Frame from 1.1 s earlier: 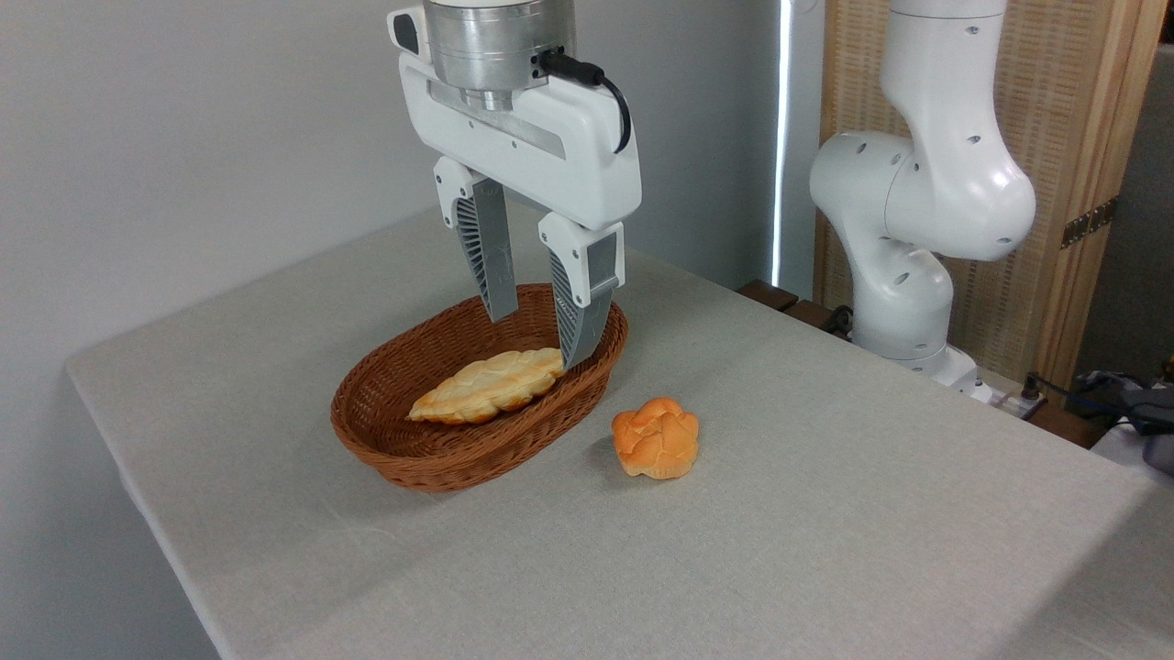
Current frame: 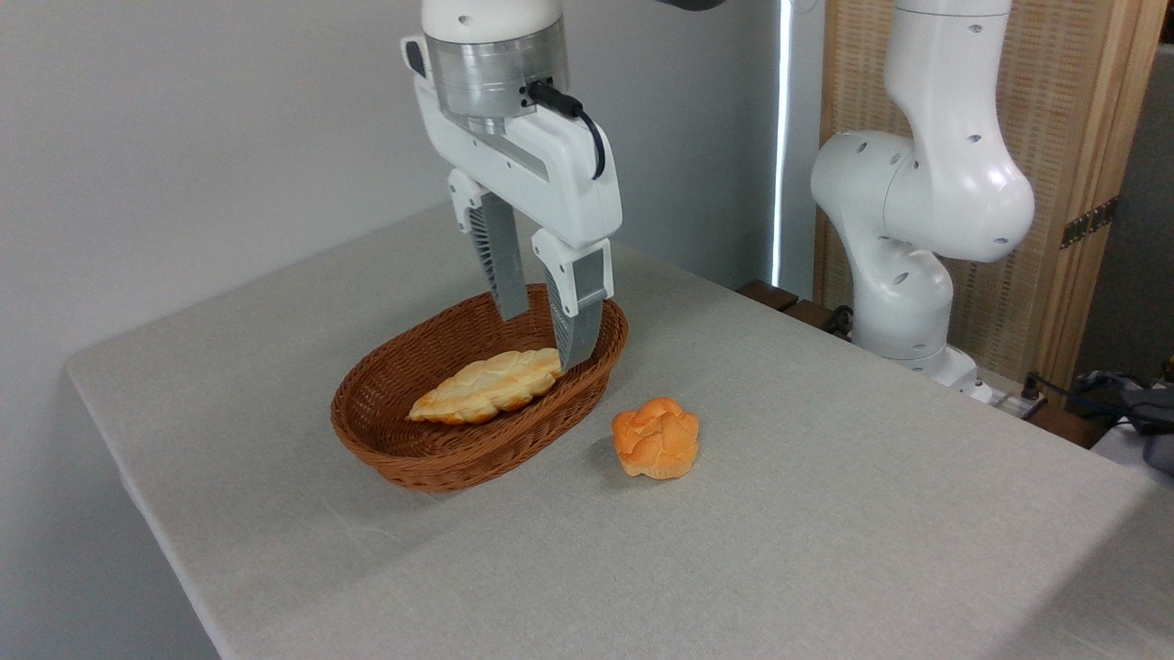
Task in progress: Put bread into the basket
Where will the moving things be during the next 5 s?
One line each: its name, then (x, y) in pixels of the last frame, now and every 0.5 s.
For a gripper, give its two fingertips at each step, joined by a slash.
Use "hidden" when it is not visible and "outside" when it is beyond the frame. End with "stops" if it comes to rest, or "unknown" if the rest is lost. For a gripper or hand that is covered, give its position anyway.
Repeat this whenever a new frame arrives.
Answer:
round orange bread roll: (655, 438) (655, 438) (655, 438) (655, 438) (655, 438) (654, 440) (652, 444) (650, 447) (638, 440) (588, 396) (536, 361)
robot gripper: (570, 368)/(512, 317) (616, 396)/(598, 335) (629, 405)/(644, 341) (640, 425)/(662, 363) (649, 441)/(673, 379) (651, 455)/(675, 391) (647, 468)/(672, 402) (644, 476)/(667, 412) (635, 454)/(650, 408) (585, 398)/(598, 358) (527, 338)/(530, 297)

